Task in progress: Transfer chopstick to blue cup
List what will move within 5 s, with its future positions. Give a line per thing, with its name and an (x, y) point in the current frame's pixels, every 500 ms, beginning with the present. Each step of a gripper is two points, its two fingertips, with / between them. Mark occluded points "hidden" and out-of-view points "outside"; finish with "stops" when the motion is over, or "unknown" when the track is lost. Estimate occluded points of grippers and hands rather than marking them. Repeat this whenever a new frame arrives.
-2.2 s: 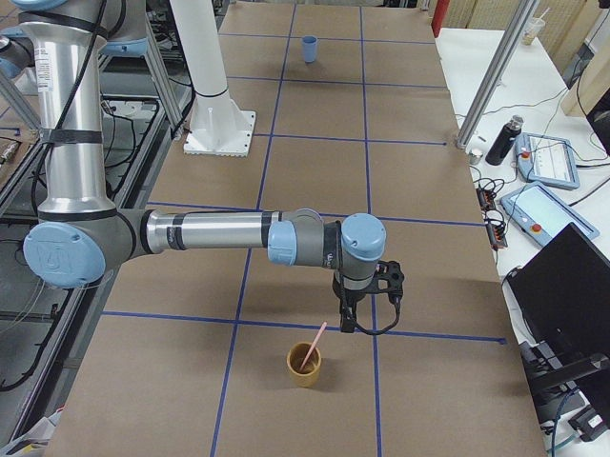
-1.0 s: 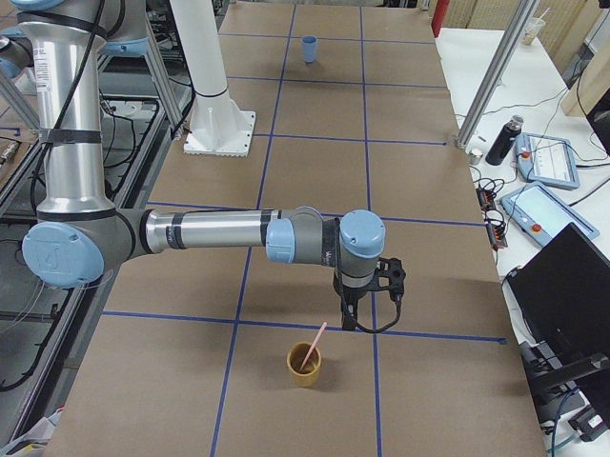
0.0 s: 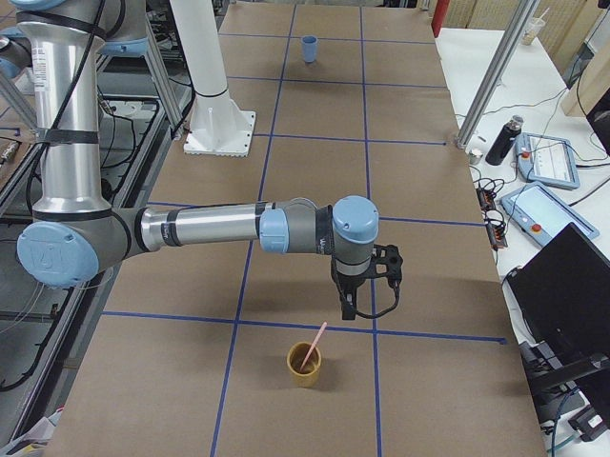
blue cup: (309, 49) (309, 49) (309, 49) (309, 49) (309, 49) (310, 46) (314, 45) (338, 51) (347, 77) (352, 110) (350, 121)
robot's left gripper: outside (334, 4)/(334, 11) (318, 20)/(318, 26) (313, 29)/(312, 35) (311, 38)/(309, 44) (310, 44)/(309, 47) (312, 41)/(312, 41) (336, 45)/(336, 45) (346, 72)/(346, 72) (350, 106)/(350, 106) (346, 117)/(347, 117)

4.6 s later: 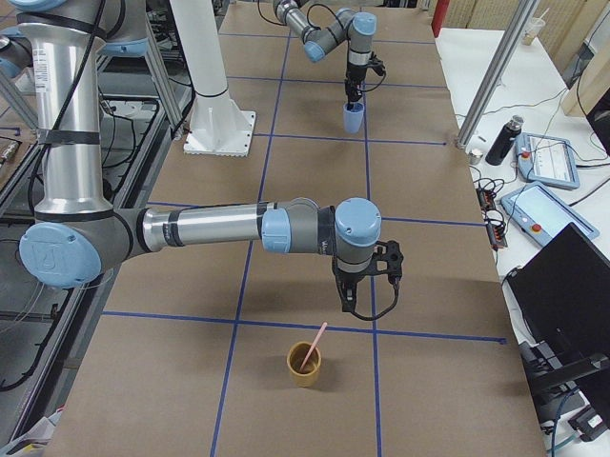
robot's left gripper: (350, 110)/(350, 111) (346, 117)/(346, 118) (344, 120)/(344, 121) (343, 113)/(347, 121) (350, 89)/(356, 98) (344, 68)/(350, 76) (338, 60)/(343, 68) stops
robot's right gripper: (346, 271)/(347, 305) (346, 271)/(347, 305) (346, 271)/(347, 305) (346, 271)/(347, 305) (347, 269)/(348, 303) (333, 285)/(343, 320) (302, 315)/(321, 347) (299, 337)/(324, 365) (305, 331)/(332, 357) (304, 323)/(330, 349) (305, 325)/(332, 350)

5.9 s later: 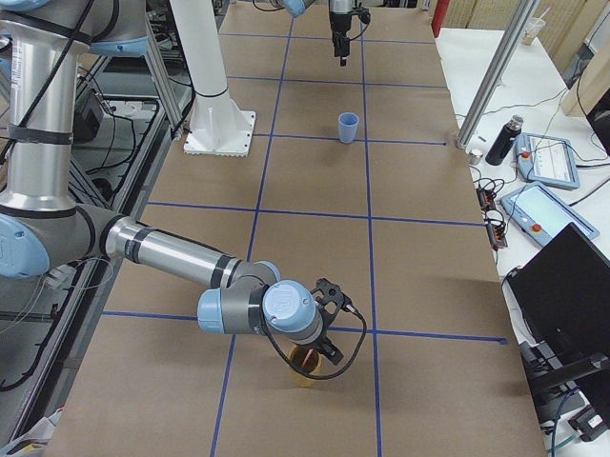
pink chopstick: (313, 348) (313, 348) (313, 348) (313, 348) (313, 348) (314, 348) (314, 347) (314, 343) (316, 345) (324, 329) (343, 278)
robot's right gripper: (306, 330)/(332, 354) (309, 326)/(335, 349) (311, 324)/(335, 345) (313, 324)/(334, 342) (317, 326)/(331, 338) (321, 325)/(331, 334) (328, 323)/(331, 326) (328, 318)/(331, 321) (332, 320)/(334, 323) (337, 305)/(340, 308) (351, 273)/(353, 277)

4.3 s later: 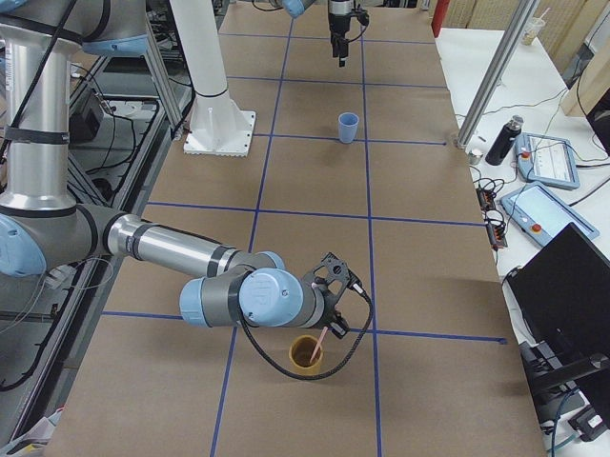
pink chopstick: (317, 347) (337, 295) (356, 244) (375, 192) (378, 143) (374, 122) (369, 109) (365, 100) (361, 104) (357, 108) (357, 115)
robot's left gripper: (336, 61)/(341, 70) (336, 62)/(341, 70) (336, 61)/(341, 70) (343, 55)/(348, 64) (357, 39)/(361, 48) (362, 20)/(362, 30) (363, 9)/(363, 19) stops
robot's right gripper: (335, 311)/(338, 314) (345, 286)/(347, 289) (372, 243)/(375, 246) (401, 176)/(403, 180) (406, 128)/(407, 131) (394, 95)/(395, 98) (384, 88)/(384, 90) (386, 80)/(386, 82) (381, 83)/(382, 85) (372, 94)/(373, 96) (368, 97)/(369, 100)

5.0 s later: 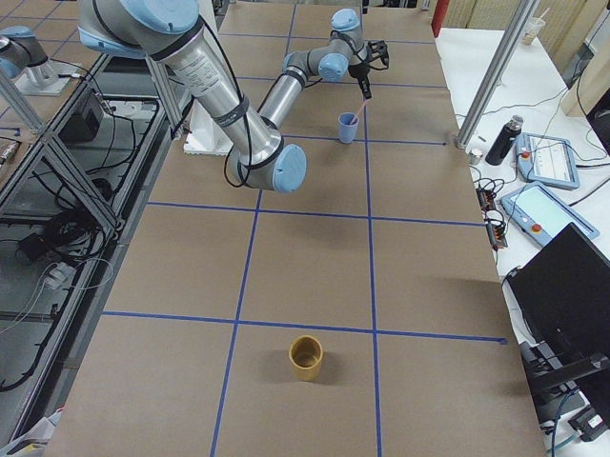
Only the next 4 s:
robot's left gripper: (364, 7)/(364, 17) (365, 4)/(365, 13) outside/(363, 3) outside outside outside outside outside outside
robot's right gripper: (368, 97)/(369, 100) (366, 85)/(371, 101) (375, 93)/(380, 112) (376, 156)/(386, 177) (353, 226)/(362, 254) (346, 256)/(353, 287) (337, 272)/(341, 304) (324, 295)/(326, 329) (322, 291)/(322, 326)

